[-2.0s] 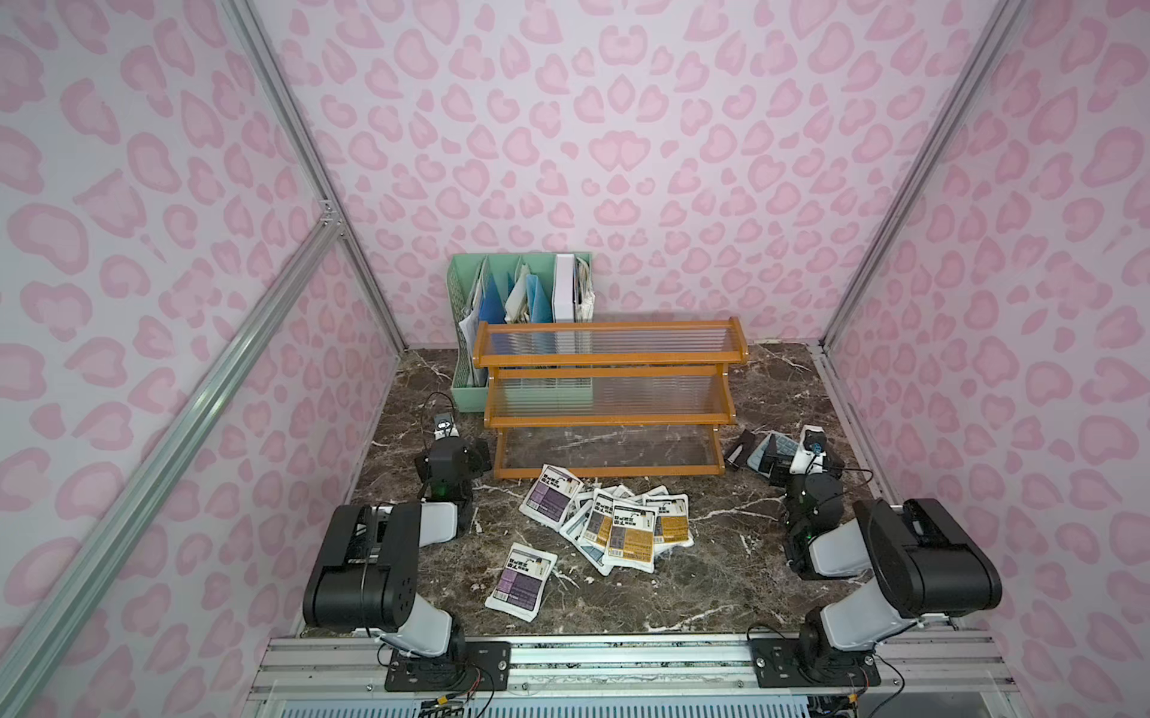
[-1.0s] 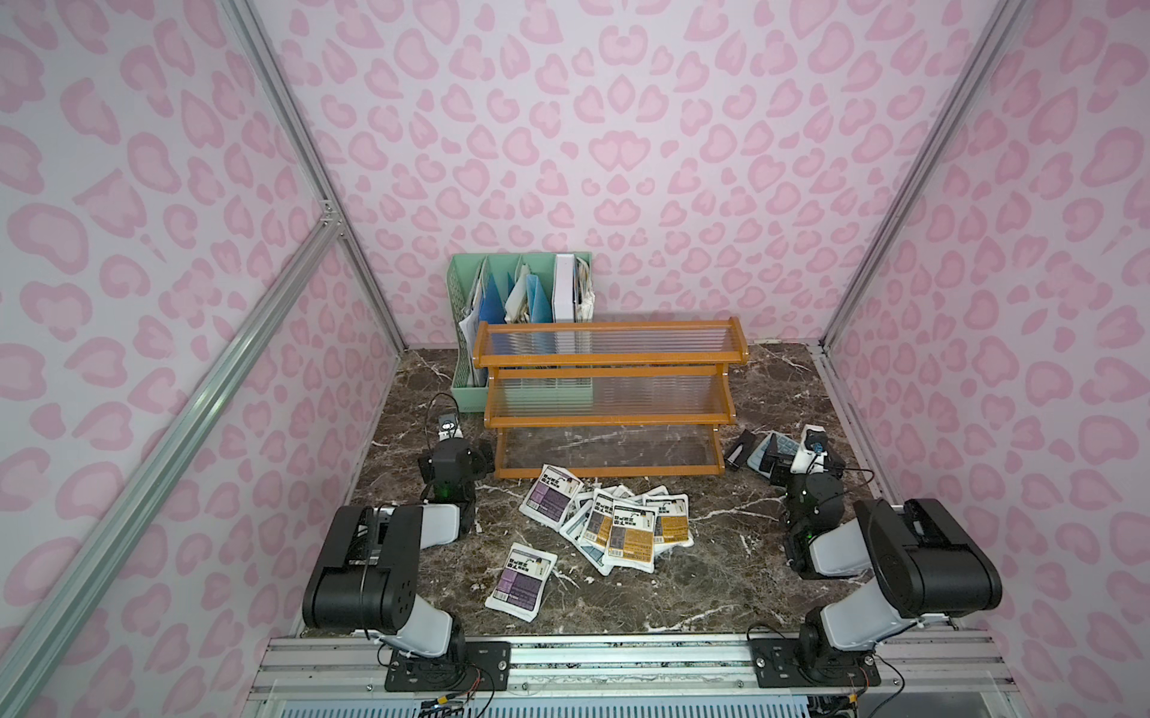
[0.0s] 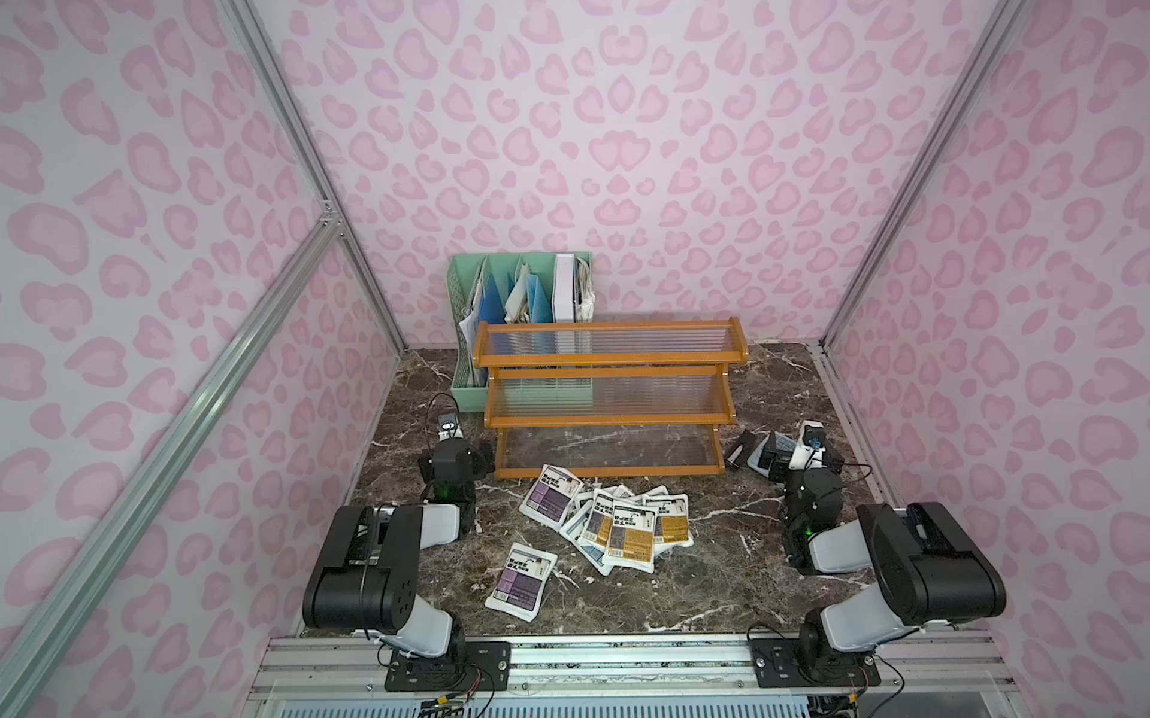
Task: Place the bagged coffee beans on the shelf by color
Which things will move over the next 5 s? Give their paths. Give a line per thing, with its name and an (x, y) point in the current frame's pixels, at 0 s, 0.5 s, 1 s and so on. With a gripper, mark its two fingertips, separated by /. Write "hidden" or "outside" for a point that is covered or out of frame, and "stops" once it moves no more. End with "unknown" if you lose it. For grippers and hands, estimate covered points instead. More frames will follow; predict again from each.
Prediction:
left gripper: (438, 445)/(469, 443) (431, 440)/(459, 435) (424, 434)/(449, 427) (428, 449)/(449, 440) (433, 464)/(454, 456) (446, 476)/(469, 471) (486, 498)/(506, 488) (535, 506)/(546, 490) (564, 492)/(570, 474) (588, 497)/(595, 479) (588, 499)/(595, 482)
right gripper: (771, 468)/(794, 456) (771, 469)/(794, 457) (771, 470)/(794, 457) (773, 470)/(796, 458) (770, 472)/(793, 459) (772, 472)/(795, 460) (773, 436)/(788, 420) (695, 477)/(699, 458) (667, 547)/(661, 528) (658, 573)/(652, 558) (645, 566)/(641, 556)

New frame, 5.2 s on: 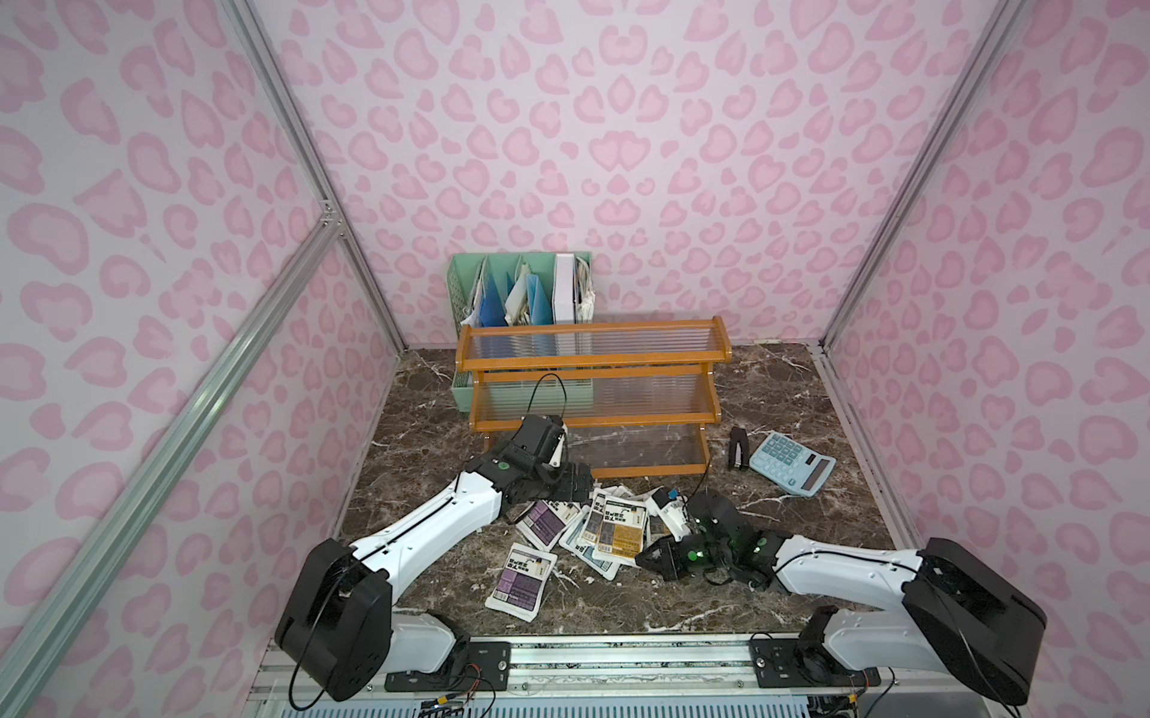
yellow-label coffee bag: (620, 531) (626, 494) (628, 462) (617, 451) (609, 444) (581, 404) (531, 345) (512, 336) (509, 344) stops
left gripper: (588, 499)/(595, 483) (594, 495)/(599, 477) (599, 490)/(602, 472) (597, 481)/(599, 468) (591, 469)/(591, 460) (568, 429)/(568, 423) (524, 368)/(523, 362) (507, 356)/(506, 350) (502, 359)/(500, 353) (496, 359)/(494, 348) (509, 400)/(507, 382)
right gripper: (640, 564)/(636, 555) (642, 531)/(639, 523) (640, 502)/(638, 495) (625, 491)/(624, 485) (618, 485)/(617, 477) (626, 462)/(631, 445) (633, 442)/(645, 421) (630, 442)/(641, 425) (629, 441)/(641, 425) (631, 440)/(644, 424) (635, 469)/(643, 453)

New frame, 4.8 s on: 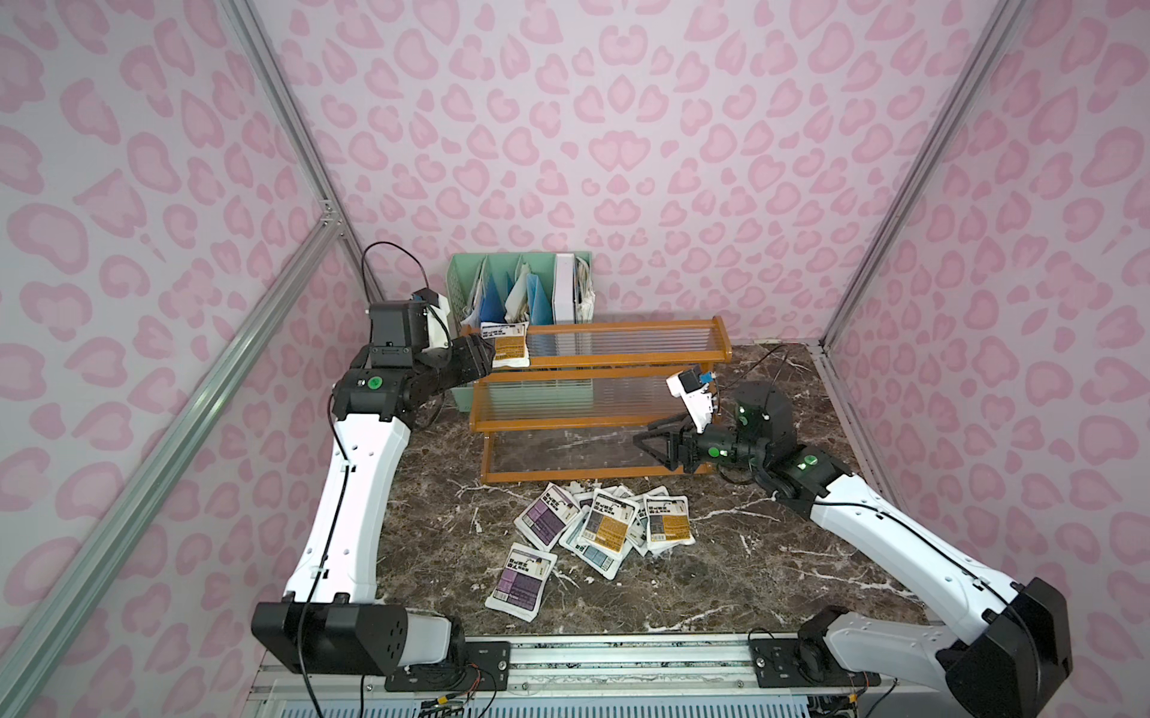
yellow-label coffee bag: (607, 524) (607, 524) (607, 524) (607, 524) (607, 524) (616, 495) (624, 466) (632, 436) (617, 412) (607, 392) (591, 351)
yellow-label coffee bag: (668, 521) (668, 521) hidden hidden hidden hidden hidden (688, 533) stops
left gripper: (494, 363)/(491, 345) (532, 456)/(532, 438) (550, 480)/(553, 464) (569, 504)/(574, 489) (588, 528)/(595, 515) (586, 508)/(591, 495) (584, 488)/(588, 476) (582, 468)/(584, 456) (589, 439)/(590, 428) (590, 419)/(591, 410) (582, 379)/(581, 373)
right gripper: (634, 442)/(647, 424) (636, 510)/(636, 497) (629, 520)/(628, 509) (623, 530)/(621, 521) (616, 540)/(613, 533) (626, 511)/(623, 504) (637, 482)/(634, 476) (647, 452)/(645, 447) (630, 428)/(630, 423) (619, 409)/(619, 402) (623, 385)/(631, 371)

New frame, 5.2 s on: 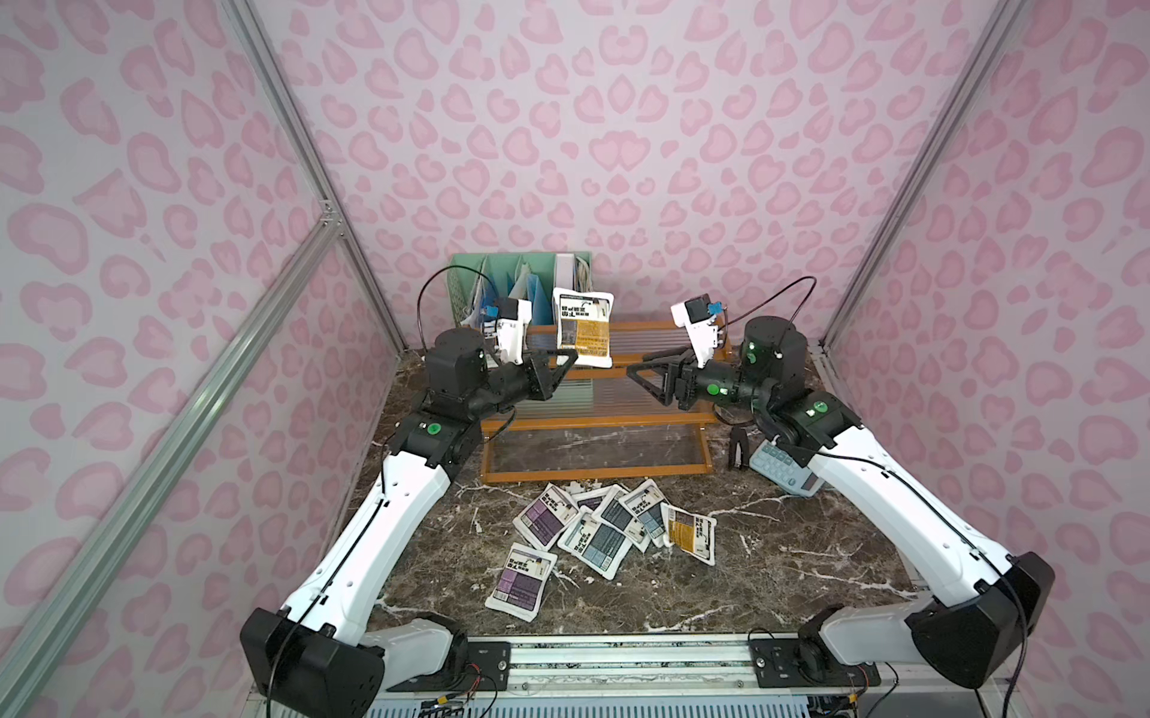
left gripper: (577, 357)/(575, 352) (584, 344)/(582, 339) (588, 348)/(587, 342) (590, 356)/(589, 347) (582, 393)/(584, 377) (616, 471)/(620, 456) (656, 497)/(665, 484) (660, 508)/(671, 497) (663, 516)/(674, 506) (664, 524)/(675, 515) (663, 532)/(674, 524)
right gripper: (627, 373)/(641, 355) (633, 386)/(648, 370) (638, 396)/(654, 382) (647, 402)/(663, 388) (662, 433)/(673, 420) (686, 501)/(691, 486) (692, 554)/(699, 540) (686, 575)/(695, 561) (689, 567)/(698, 553) (693, 549)/(699, 538) (698, 525)/(703, 515)

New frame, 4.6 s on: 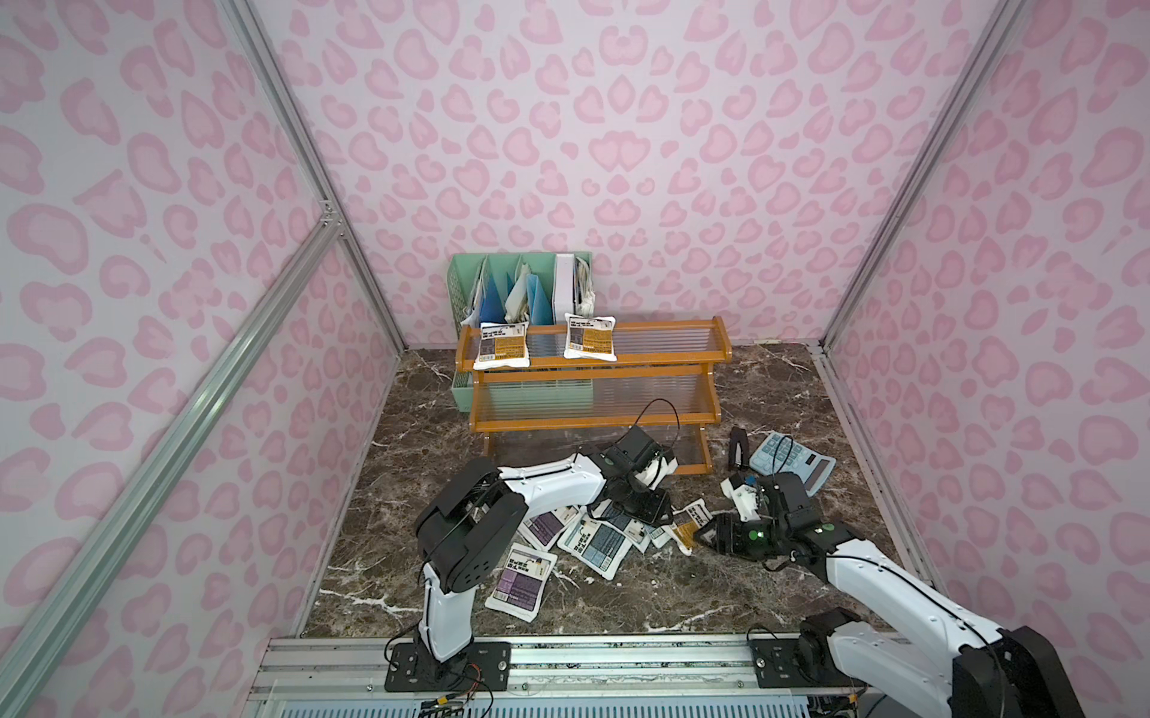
yellow-label coffee bag: (690, 526) (694, 531) (694, 532) (691, 529) (695, 501) (681, 473) (660, 453) (659, 447) (662, 421) (670, 414) (678, 413)
left gripper: (663, 526)/(674, 517) (663, 534)/(674, 526) (664, 538)/(674, 531) (664, 538)/(674, 531) (667, 522)/(677, 512) (640, 481)/(646, 469) (634, 469)/(639, 458) (642, 463)/(645, 453) (650, 435)/(653, 426) (641, 435)/(645, 424) (626, 442)/(633, 428)
right gripper: (694, 538)/(697, 530) (699, 522)/(705, 512) (701, 539)/(705, 527) (694, 550)/(697, 540) (695, 523)/(699, 516) (680, 496)/(682, 491) (657, 476)/(659, 469) (648, 469)/(650, 462) (654, 453)/(659, 444) (668, 444)/(672, 437) (683, 439)/(685, 433)

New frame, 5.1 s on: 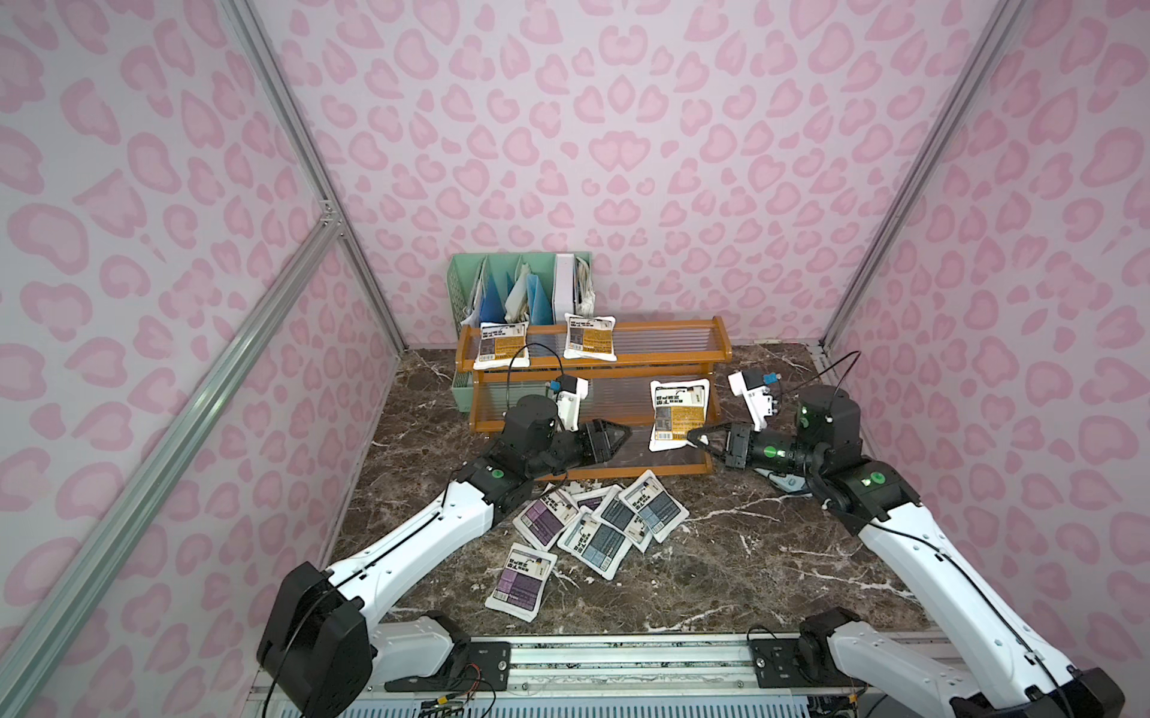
yellow-label coffee bag: (679, 413) (679, 328) (663, 325) stops
left gripper: (624, 443)/(631, 429) (591, 474)/(597, 456) (584, 477)/(591, 460) (584, 480)/(591, 463) (590, 486)/(598, 469) (621, 500)/(630, 485) (630, 508)/(639, 496) (631, 513)/(640, 503) (624, 504)/(633, 494) (625, 508)/(636, 497) (606, 517)/(617, 506)
right gripper: (686, 438)/(688, 433) (688, 346)/(688, 341) (672, 343)/(672, 338) (687, 374)/(692, 363) (697, 423)/(705, 409) (686, 504)/(691, 491) (675, 512)/(680, 501) (665, 513)/(670, 504) stops

